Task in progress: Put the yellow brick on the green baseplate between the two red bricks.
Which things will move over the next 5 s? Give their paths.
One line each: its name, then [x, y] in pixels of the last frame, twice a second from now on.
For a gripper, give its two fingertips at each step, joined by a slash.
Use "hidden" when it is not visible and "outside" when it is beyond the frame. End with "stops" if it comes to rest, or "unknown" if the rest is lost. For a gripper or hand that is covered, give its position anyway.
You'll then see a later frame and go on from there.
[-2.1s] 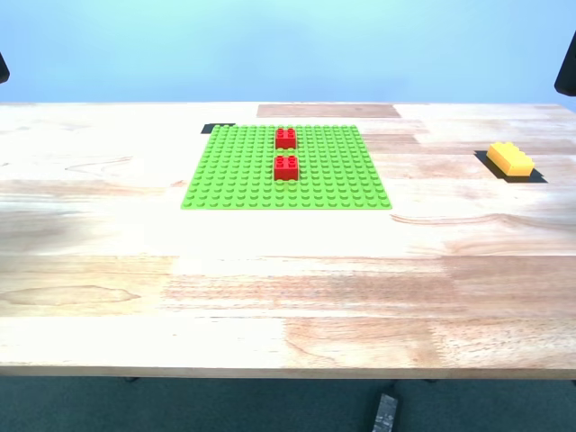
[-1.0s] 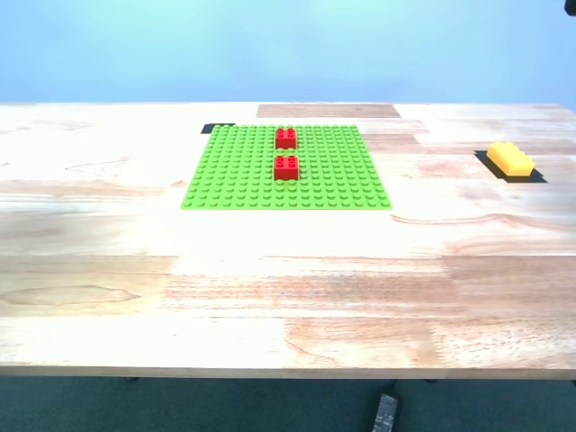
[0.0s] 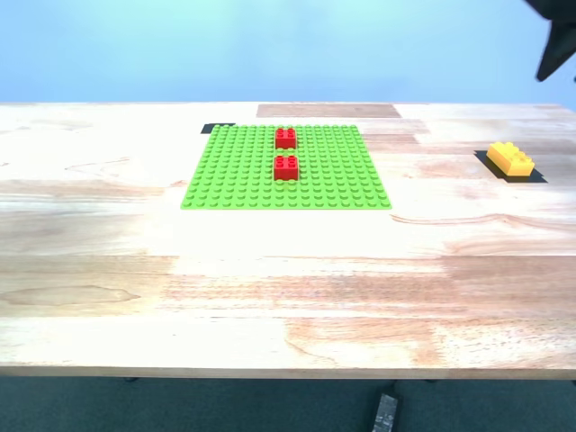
yellow brick: [510, 159] [510, 159] [510, 159] [510, 159] [509, 138] [508, 111] [460, 77] [352, 53] [294, 108] [287, 132] [286, 148]
right gripper: [539, 80]/[574, 80] [508, 124]/[545, 126] [497, 146]/[533, 147] [496, 156]/[527, 155] [496, 136]/[522, 134] [496, 109]/[518, 106] [451, 76]/[467, 72] [348, 54]/[355, 48] [292, 111]/[294, 102] [285, 136]/[287, 126] [285, 152]/[286, 142]

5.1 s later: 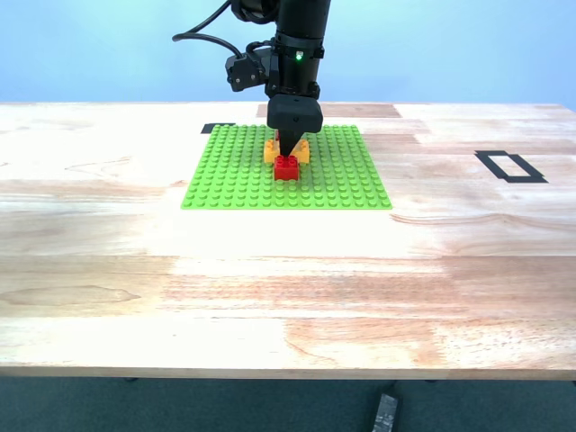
right gripper: [284, 156]/[286, 145] [285, 146]/[287, 136] [285, 135]/[287, 126] [285, 134]/[287, 126] [284, 138]/[286, 133] [283, 145]/[285, 142] [280, 147]/[282, 143] [280, 147]/[281, 144] [284, 147]/[285, 145] [308, 89]/[311, 87] outside

